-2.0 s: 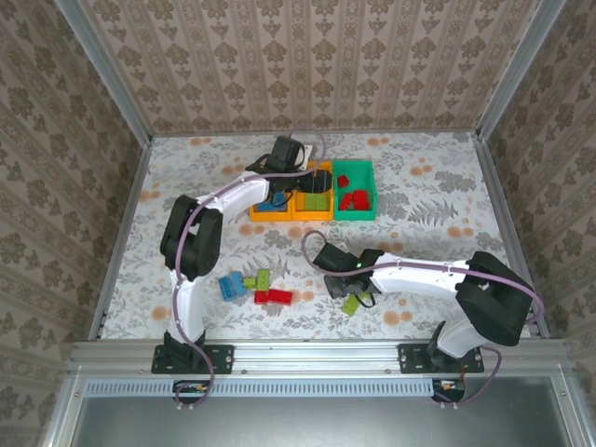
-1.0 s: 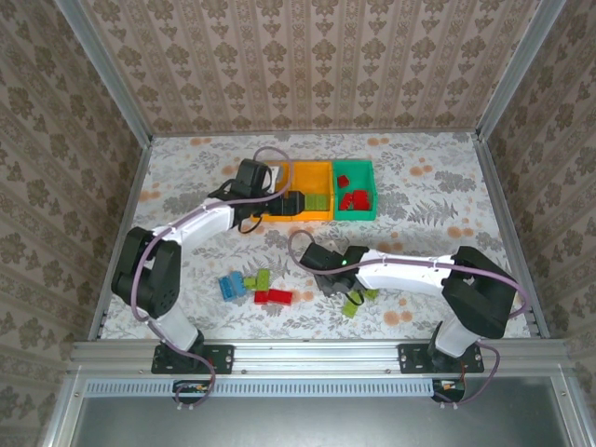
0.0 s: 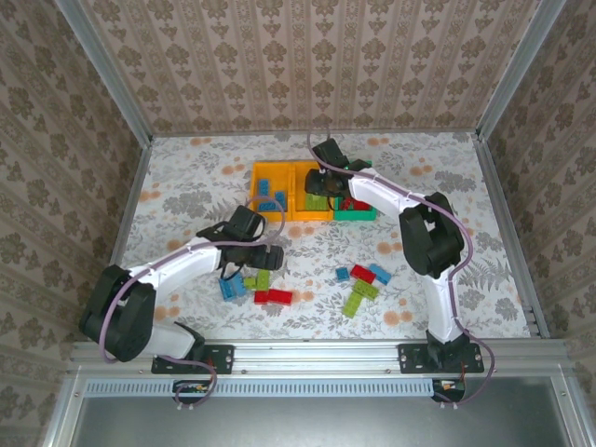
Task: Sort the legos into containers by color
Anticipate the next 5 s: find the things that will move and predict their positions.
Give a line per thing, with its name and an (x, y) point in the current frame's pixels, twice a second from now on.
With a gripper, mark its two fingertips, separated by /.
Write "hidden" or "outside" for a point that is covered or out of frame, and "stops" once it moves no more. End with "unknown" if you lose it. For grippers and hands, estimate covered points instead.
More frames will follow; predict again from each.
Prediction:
long green lego brick: (263, 279) (263, 279) (263, 279) (265, 279) (277, 250) (291, 213) (304, 184) (304, 196) stops
robot's left gripper: (246, 254)/(275, 259) (252, 264)/(277, 271) (257, 272)/(276, 277) (262, 273)/(272, 275) (275, 247)/(285, 248) (292, 190)/(302, 191) (303, 175)/(312, 176) (302, 179)/(317, 179) (297, 182)/(312, 182) (276, 207)/(304, 209) (249, 234)/(279, 236)
robot's right gripper: (311, 185)/(323, 187) (306, 185)/(326, 188) (310, 182)/(331, 186) (322, 184)/(344, 188) (340, 191)/(362, 196) (352, 242)/(375, 244) (359, 285)/(383, 293) (347, 298)/(370, 305) (340, 300)/(362, 306) (332, 285)/(344, 287) (319, 201)/(329, 203)

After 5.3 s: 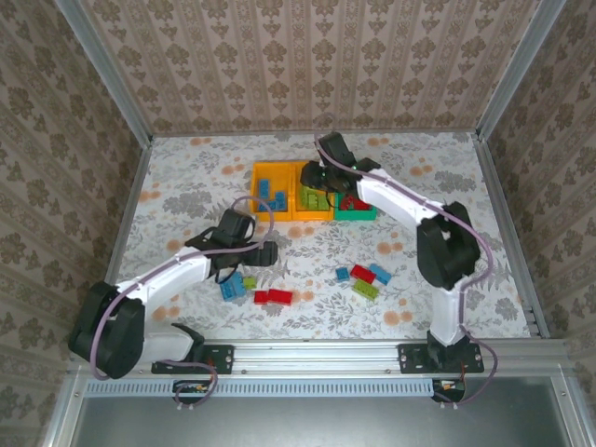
small green lego brick: (250, 282) (250, 282) (250, 282) hidden hidden hidden hidden hidden hidden (274, 278) (275, 278)
robot's left gripper: (240, 250)/(271, 252) (230, 264)/(261, 265) (221, 274)/(251, 272) (193, 280)/(223, 267) (185, 287)/(211, 267) (187, 284)/(212, 264) stops
robot's right gripper: (306, 177)/(316, 179) (304, 178)/(322, 182) (301, 187)/(320, 192) (259, 237)/(280, 232) (235, 282)/(253, 273) (229, 284)/(247, 274) (235, 280)/(252, 271) (248, 271)/(265, 263) (263, 262)/(281, 255) (259, 265)/(279, 258) (258, 270)/(276, 264)

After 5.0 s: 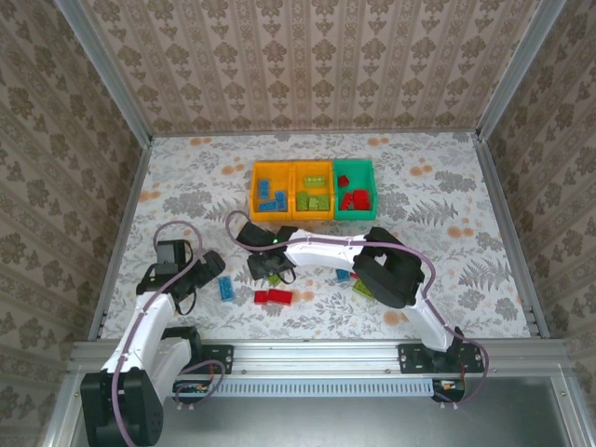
long blue lego brick: (226, 288) (226, 288) (226, 288) (226, 288) (227, 288) (227, 288) (250, 207) (263, 183) (277, 189) stops
robot's left gripper: (191, 283)/(217, 264) (196, 283)/(223, 266) (206, 287)/(235, 273) (210, 289)/(240, 277) (213, 288)/(230, 283) (221, 282)/(231, 280) (244, 196)/(253, 194) (261, 179)/(271, 178) (258, 177)/(281, 175) (258, 176)/(287, 173) (256, 182)/(285, 180)
robot's right gripper: (259, 270)/(275, 264) (267, 256)/(275, 254) (269, 198)/(277, 198) (262, 186)/(283, 188) (271, 181)/(295, 183) (303, 195)/(328, 197) (327, 247)/(353, 245) (327, 263)/(353, 259) (332, 268)/(354, 265) (334, 269)/(353, 266) (337, 271)/(350, 269)

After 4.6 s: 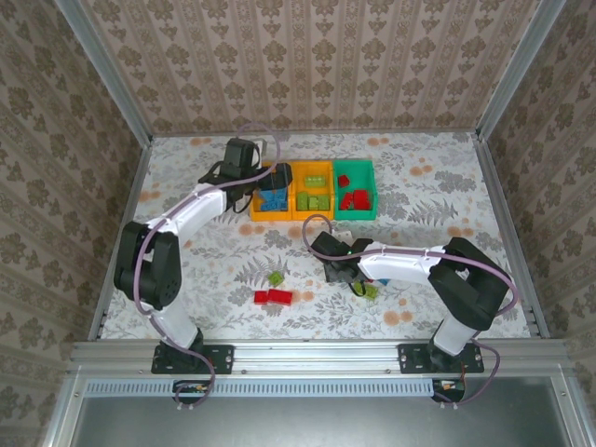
small blue lego brick: hidden hidden hidden (292, 206) (274, 182) (264, 192) (264, 201) stops
robot's left gripper: (258, 176)/(286, 174) (254, 184)/(283, 182) (244, 193)/(275, 191) (228, 214)/(260, 212) (225, 228)/(257, 226) (235, 240)/(266, 239) (230, 244)/(261, 242) (231, 246)/(262, 244) stops
robot's right gripper: (334, 269)/(353, 266) (337, 271)/(349, 269) (323, 258)/(333, 257) (287, 201)/(295, 204) (271, 173)/(280, 179) (271, 175)/(287, 185) (337, 227)/(362, 229) (374, 268)/(400, 269) (375, 270)/(399, 271) (373, 275)/(395, 276) (373, 268)/(391, 270)

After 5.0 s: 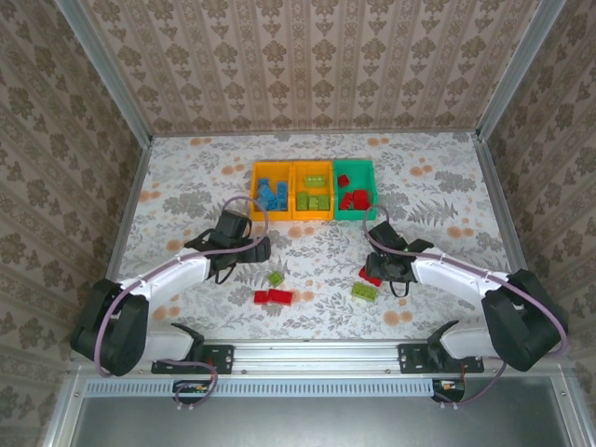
long red lego brick: (371, 277) (359, 266) (358, 266) (358, 265) (358, 265) (358, 265) (358, 265) (358, 265) (358, 265) hidden hidden
robot's right gripper: (373, 268)/(391, 270) (371, 261)/(381, 262) (363, 252)/(377, 253) (363, 245)/(370, 246) (330, 214)/(338, 215) (278, 181)/(283, 183) (265, 173)/(281, 180) (305, 215)/(328, 213) (346, 265)/(368, 258) (359, 268)/(372, 263) (360, 230)/(368, 230)

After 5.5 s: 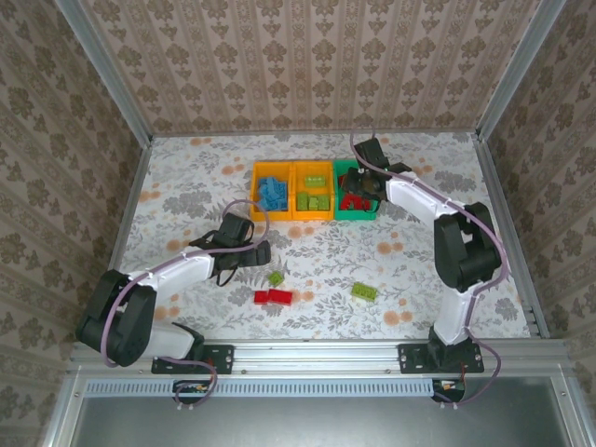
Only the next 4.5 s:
robot's left gripper: (231, 255)/(262, 252) (238, 261)/(269, 258) (252, 278)/(283, 270) (263, 281)/(290, 270) (268, 287)/(292, 278) (272, 284)/(284, 281) (283, 258)/(293, 256) (297, 193)/(306, 193) (299, 186)/(314, 187) (287, 190)/(316, 194)
robot's right gripper: (348, 185)/(357, 188) (346, 185)/(367, 192) (351, 195)/(373, 202) (357, 207)/(381, 214) (373, 210)/(396, 218) (379, 216)/(402, 224) (379, 229)/(402, 235) (365, 262)/(387, 263) (354, 287)/(383, 289) (347, 287)/(377, 291)

